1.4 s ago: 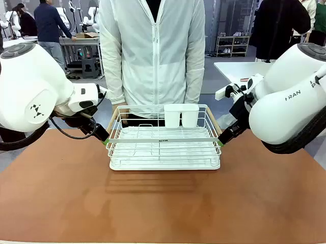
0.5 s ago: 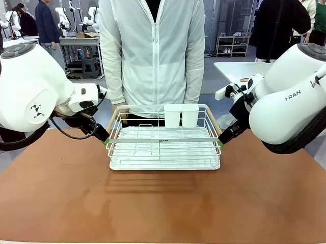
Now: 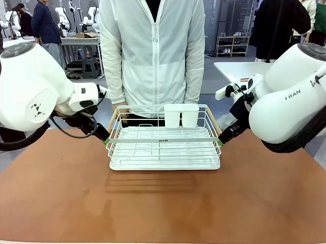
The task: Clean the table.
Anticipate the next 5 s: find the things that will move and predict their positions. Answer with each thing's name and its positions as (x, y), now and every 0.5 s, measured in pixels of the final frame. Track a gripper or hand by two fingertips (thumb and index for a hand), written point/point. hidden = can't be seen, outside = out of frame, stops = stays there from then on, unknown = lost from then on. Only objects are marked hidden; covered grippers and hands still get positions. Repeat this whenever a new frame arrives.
pink lint roller: (255, 79) (255, 79) (255, 79) (255, 79) (255, 79) (255, 79) (255, 79) (255, 79) (244, 78) (207, 68) (178, 64)
hand on the left: (126, 119)/(125, 125) (126, 119)/(125, 125) (126, 119)/(125, 125) (126, 119)/(125, 125) (126, 119)/(125, 125) (129, 122)/(127, 127) (146, 122)/(143, 126) (177, 110)/(174, 114) (201, 96)/(198, 101) (193, 78)/(192, 84) (173, 68)/(173, 75)
hand on the right: outside outside outside outside outside (194, 99)/(198, 102) (213, 85)/(218, 88) (235, 78)/(241, 80) (233, 74)/(239, 76) (205, 62)/(206, 68) (180, 61)/(176, 69)
robot's left gripper: (109, 143)/(92, 134) (83, 90)/(69, 98) outside outside stops
robot's right gripper: (239, 132)/(221, 143) (260, 101)/(248, 93) (321, 98)/(324, 69) outside stops

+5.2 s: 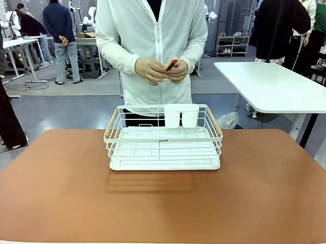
pink lint roller: (171, 66) (208, 71) (244, 77) (258, 78) (255, 81) stops
hand on the left: (166, 68)/(167, 74) (158, 88)/(157, 94) (150, 108)/(148, 114) (138, 117)/(135, 123) (128, 117)/(126, 122) stops
hand on the right: (174, 64)/(168, 73) (211, 68)/(205, 77) (249, 72)/(241, 82) (263, 73)/(255, 83) (259, 75)/(251, 85) (260, 72)/(252, 83) (260, 73)/(252, 84) (259, 75)/(251, 85) (258, 74)/(250, 86) (257, 74)/(249, 86) (261, 71)/(256, 88)
robot's right gripper: outside outside outside outside outside (310, 84)/(299, 53) (284, 86)/(274, 58) (274, 88)/(264, 60) (267, 84)/(262, 68) (264, 78)/(263, 76) (265, 79)/(263, 74)

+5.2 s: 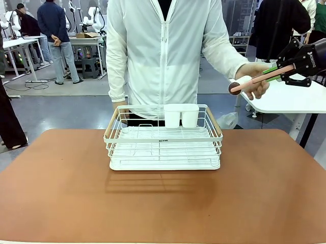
white wire dish rack: (164, 138) (164, 138) (164, 138) (164, 138) (164, 132) (165, 113) (167, 97) (169, 93) (162, 88) (156, 83) (157, 81)
pink lint roller: (255, 81) (255, 81) (255, 81) (255, 81) (255, 81) (255, 81) (255, 81) (249, 87) (234, 104) (219, 121) (208, 130)
hand on the left: (128, 118)/(127, 124) (127, 119)/(125, 125) (118, 117)/(115, 123) (116, 118)/(110, 124) (123, 115)/(112, 122) (126, 99)/(115, 107) (129, 88)/(121, 96) (135, 88)/(125, 93) (131, 84)/(122, 89) (127, 80)/(119, 85) (129, 79)/(121, 84)
hand on the right: (266, 69)/(263, 90) (209, 112)/(213, 117) (209, 113)/(213, 119) (209, 117)/(215, 122) (208, 115)/(218, 122) (205, 99)/(216, 108) (205, 91)/(215, 97) (204, 91)/(213, 97) (197, 86)/(205, 92) (190, 81)/(196, 87) (190, 80)/(196, 85)
robot's right gripper: (266, 80)/(264, 73) (266, 80)/(264, 74) (266, 80)/(264, 74) (266, 80)/(264, 74) (266, 80)/(264, 74) (266, 80)/(264, 74) (266, 80)/(264, 74) (266, 80)/(264, 74) (248, 93)/(244, 89) (223, 123)/(219, 119) (223, 123)/(220, 119)

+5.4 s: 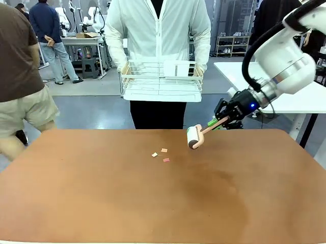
white wire dish rack: (162, 81) (161, 81) (159, 82) (158, 82) (157, 82) (153, 82) (150, 82) (150, 83) (149, 85) (153, 88) (158, 103)
pink lint roller: (202, 134) (192, 141) (190, 148) (174, 149) (147, 150) (146, 144) (165, 128) (212, 120) (254, 116) (261, 116) (262, 114)
red paper scrap: (166, 160) (166, 160) (166, 160) (164, 152) (142, 153) (139, 147) (158, 132) (206, 127) (249, 125) (256, 124) (257, 123)
hand on the left: (132, 79)/(125, 85) (132, 79)/(125, 85) (130, 79)/(123, 85) (129, 79)/(122, 85) (128, 79)/(121, 85) (125, 80)/(118, 85) (120, 80)/(113, 85) (119, 80)/(112, 86) (116, 81)/(110, 87) (118, 82)/(112, 89) (119, 93)/(112, 100)
hand on the right: (194, 80)/(199, 85) (193, 80)/(199, 85) (192, 80)/(197, 86) (192, 80)/(197, 86) (192, 80)/(197, 86) outside (185, 80)/(191, 86) (183, 81)/(189, 87) (181, 81)/(188, 87) (187, 83)/(193, 90) (195, 96)/(203, 102)
robot's right gripper: (214, 129)/(211, 125) (203, 138)/(200, 134) (200, 144)/(197, 141) (183, 146)/(180, 142) (157, 148)/(154, 144) (154, 142)/(151, 139) (173, 123)/(169, 119) (222, 114)/(218, 112) (272, 105)/(266, 104) stops

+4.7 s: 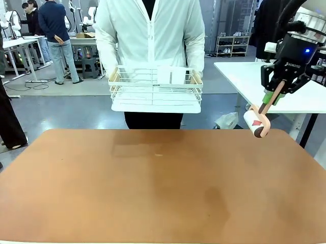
white wire dish rack: (156, 89) (159, 112) (162, 134) (162, 140) stops
pink lint roller: (262, 114) (262, 114) (262, 114) (262, 114) (262, 114) (262, 114) (262, 114) (260, 112) (253, 106) (251, 110) (250, 122)
red paper scrap: (257, 123) (257, 123) (257, 123) (257, 123) (257, 123) (257, 123) (257, 123) (253, 121) (241, 113) hidden hidden
hand on the left: (120, 82)/(114, 89) (119, 100)/(111, 108) (116, 115)/(106, 122) (122, 116)/(117, 122) (128, 116)/(126, 121) (128, 117)/(126, 122) (129, 118)/(127, 123) (134, 118)/(132, 124) (132, 119)/(129, 125) stops
hand on the right: (191, 84)/(197, 91) (198, 104)/(207, 109) (208, 119)/(218, 124) (210, 117)/(216, 122) (209, 115)/(212, 119) outside outside outside outside outside outside
robot's right gripper: (272, 104)/(266, 102) (272, 104)/(266, 103) (272, 104)/(266, 103) (272, 104)/(266, 103) (272, 104)/(266, 103) (272, 104)/(266, 103) (272, 104)/(266, 103) (270, 103)/(264, 101) (261, 97)/(256, 94) (257, 107)/(255, 103) (258, 125)/(257, 121)

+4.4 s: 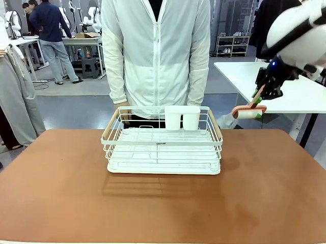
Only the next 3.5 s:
pink lint roller: (251, 108) (250, 120) (250, 132) (249, 144) (250, 146) (251, 152) (252, 155) (252, 155)
robot's right gripper: (257, 102)/(255, 98) (259, 123)/(257, 119) (253, 133)/(252, 129) (257, 140)/(252, 127) (264, 143)/(257, 127) (278, 136)/(267, 118) stops

